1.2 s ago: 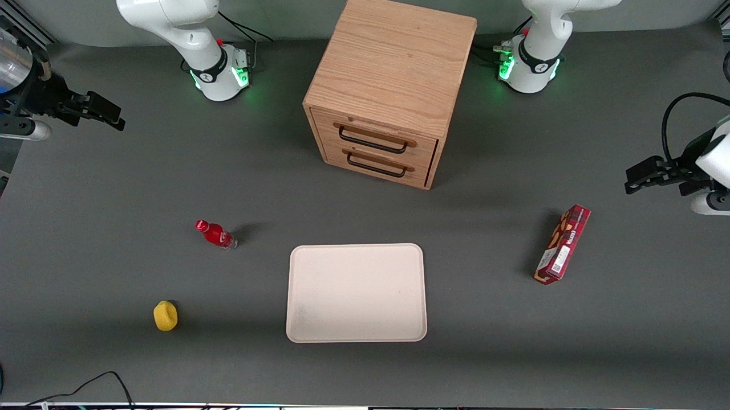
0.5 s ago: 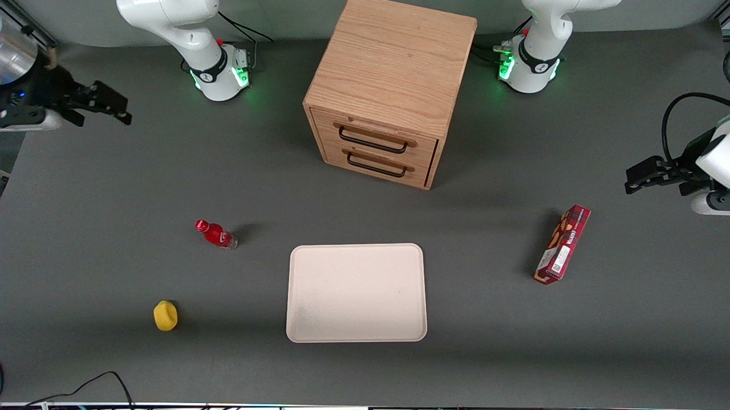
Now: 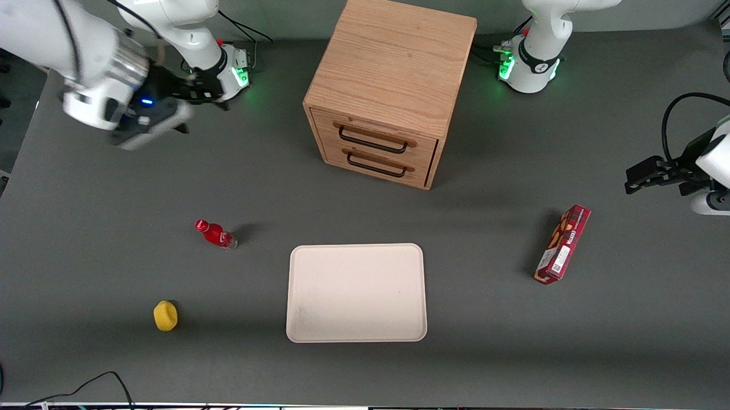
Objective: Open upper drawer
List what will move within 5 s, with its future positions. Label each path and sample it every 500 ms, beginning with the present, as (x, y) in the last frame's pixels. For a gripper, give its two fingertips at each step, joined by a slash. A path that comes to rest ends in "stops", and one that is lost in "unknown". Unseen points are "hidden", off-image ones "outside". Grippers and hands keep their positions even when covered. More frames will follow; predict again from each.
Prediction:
wooden upper drawer with black handle: (387, 91) (387, 91) (387, 91) (387, 91) (386, 92) (383, 102) (375, 126) (370, 137) stops
gripper: (185, 128)/(223, 107) (285, 157)/(306, 123) (339, 167)/(356, 134) (357, 171)/(372, 140) (362, 172)/(377, 142) (359, 180)/(375, 150) (346, 210)/(364, 182) (338, 225)/(357, 198) (334, 226)/(353, 198) (328, 225)/(347, 196) (328, 223)/(347, 193)

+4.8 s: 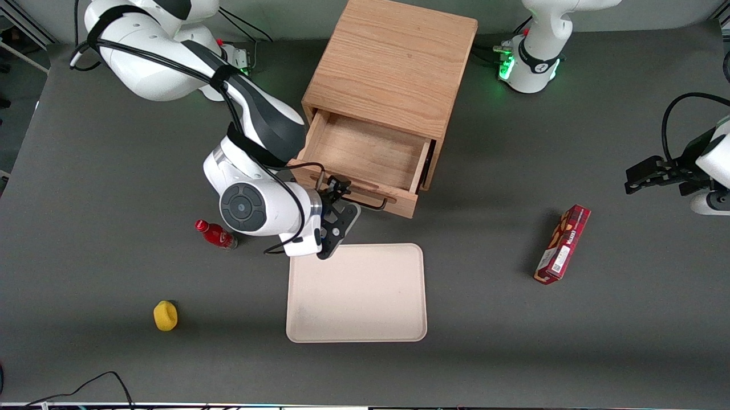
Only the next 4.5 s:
wooden upper drawer with black handle: (368, 140) (367, 144) (363, 157) (358, 170) (355, 181) stops
gripper: (328, 222)/(347, 192) (328, 227)/(348, 198) (316, 242)/(338, 213) (316, 254)/(339, 226) (302, 271)/(326, 244) (281, 277)/(309, 246) (218, 218)/(258, 188) (125, 129)/(174, 111) (97, 128)/(142, 122) (70, 126)/(111, 128)

